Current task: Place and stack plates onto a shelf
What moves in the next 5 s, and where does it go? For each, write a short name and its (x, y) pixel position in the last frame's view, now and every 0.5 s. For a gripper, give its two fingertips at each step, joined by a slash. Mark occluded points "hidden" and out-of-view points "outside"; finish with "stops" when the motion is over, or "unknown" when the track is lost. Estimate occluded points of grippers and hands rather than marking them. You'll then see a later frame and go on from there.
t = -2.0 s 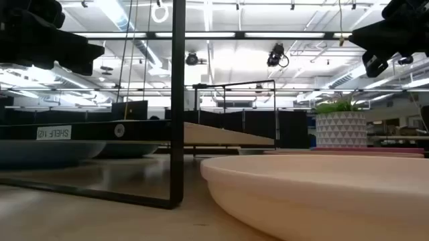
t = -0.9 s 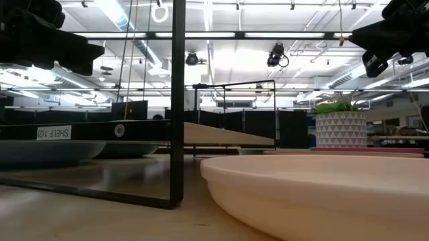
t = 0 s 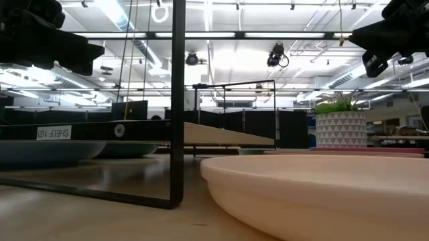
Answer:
pink plate: (367, 154) (367, 154) (367, 154) (367, 154) (367, 154) (367, 154) (367, 154) (367, 154) (367, 145) (354, 114) (241, 110)
robot's left gripper: (104, 51)/(88, 43) (104, 51)/(88, 43) (104, 51)/(88, 43) (116, 56)/(109, 43) (120, 33)/(113, 21) (118, 20)/(111, 9) (117, 16)/(111, 7) (117, 17)/(111, 7) (117, 18)/(111, 9) (118, 20)/(111, 10) (119, 27)/(112, 14)
robot's right gripper: (351, 36)/(348, 40) (351, 36)/(348, 40) (349, 22)/(346, 27) outside (332, 58)/(332, 60) (333, 106)/(333, 107) (336, 129)/(336, 129) (345, 156)/(346, 153) (359, 146)/(359, 146) (358, 97)/(357, 97) (268, 108)/(267, 107)

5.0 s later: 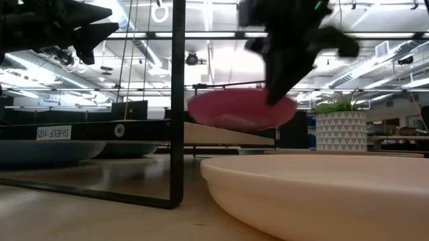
pink plate: (241, 110) (232, 127) stops
terracotta orange plate: (344, 161) (344, 161) (344, 161) (344, 161) (344, 161) (344, 161) (348, 161) (353, 151) (355, 138) (349, 132) (347, 137)
robot's right gripper: (268, 108)/(267, 107) (249, 130)/(248, 129) (246, 129)/(244, 127) (272, 112)/(267, 109) (320, 131)/(313, 128) (329, 153)/(324, 151) (321, 153)/(321, 153) (320, 133)/(320, 133) (316, 103)/(316, 103) (331, 100)/(331, 100) (297, 73)/(297, 73)

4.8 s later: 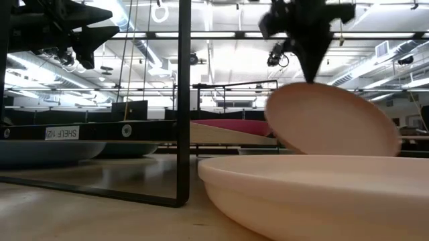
terracotta orange plate: (332, 125) (369, 155) (369, 159) (369, 161) (364, 142) (345, 114) (285, 103) (224, 92) (196, 94) (189, 103) (182, 113)
robot's right gripper: (311, 82)/(311, 82) (300, 83)/(299, 83) (335, 138)/(327, 137) (342, 159)/(336, 156) (339, 143)/(338, 143) (302, 100)/(301, 100) (246, 86)/(246, 86) (203, 86)/(202, 86) (175, 99)/(174, 99) (178, 86)/(176, 87) (253, 122)/(248, 123)

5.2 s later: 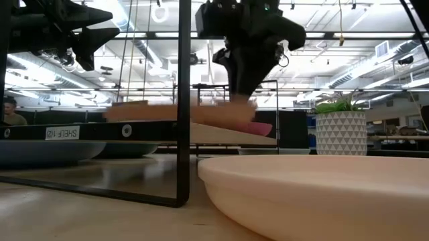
terracotta orange plate: (180, 117) (184, 115) (170, 115) (155, 115) stops
grey-green plate: (274, 153) (274, 153) (274, 153) (274, 153) (274, 153) (274, 153) (274, 153) (292, 130) (277, 78) (242, 52) (201, 72)
robot's right gripper: (239, 105)/(235, 106) (259, 114)/(255, 113) (241, 126)/(237, 126) (264, 111)/(260, 112) (307, 109)/(304, 107) (304, 143)/(300, 136) (302, 159)/(299, 153) (304, 137)/(303, 136) (283, 76)/(283, 76) (264, 46)/(263, 46) (240, 68)/(239, 68)

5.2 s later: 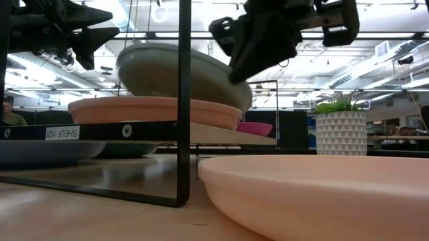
grey-green plate: (184, 80) (166, 91) (151, 103) stops
pale peach plate: (323, 197) (323, 197) (323, 197) (323, 197) (323, 197) (323, 197) (340, 147) (357, 96) (294, 79) (231, 61) (182, 61)
robot's right gripper: (233, 80)/(231, 80) (230, 79)/(221, 79) (224, 86)/(219, 84) (272, 91)/(263, 97) (322, 127)/(301, 138) (333, 162)/(311, 166) (316, 164)/(314, 164) (303, 113)/(302, 113) (279, 69)/(278, 70) (219, 55)/(219, 55) (179, 73)/(179, 73)

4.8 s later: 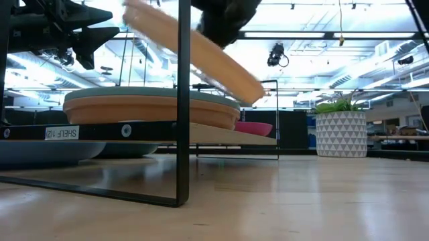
pale peach plate: (194, 51) (165, 77) (147, 93) stops
robot's left gripper: (120, 30)/(113, 16) (120, 30)/(113, 16) (120, 31)/(113, 17) (120, 33)/(113, 19) (120, 34)/(113, 20) (120, 32)/(114, 19) (121, 43)/(115, 30) (121, 34)/(116, 19) (137, 77)/(142, 69) (138, 121)/(145, 117) (141, 140)/(149, 141)
robot's right gripper: (190, 64)/(189, 64) (170, 75)/(169, 77) (224, 90)/(221, 92) (246, 89)/(241, 91) (246, 98)/(241, 100) (229, 99)/(224, 101) (247, 88)/(243, 89) (264, 94)/(260, 93) (267, 103)/(263, 101) (276, 106)/(272, 104) (281, 108)/(277, 105)

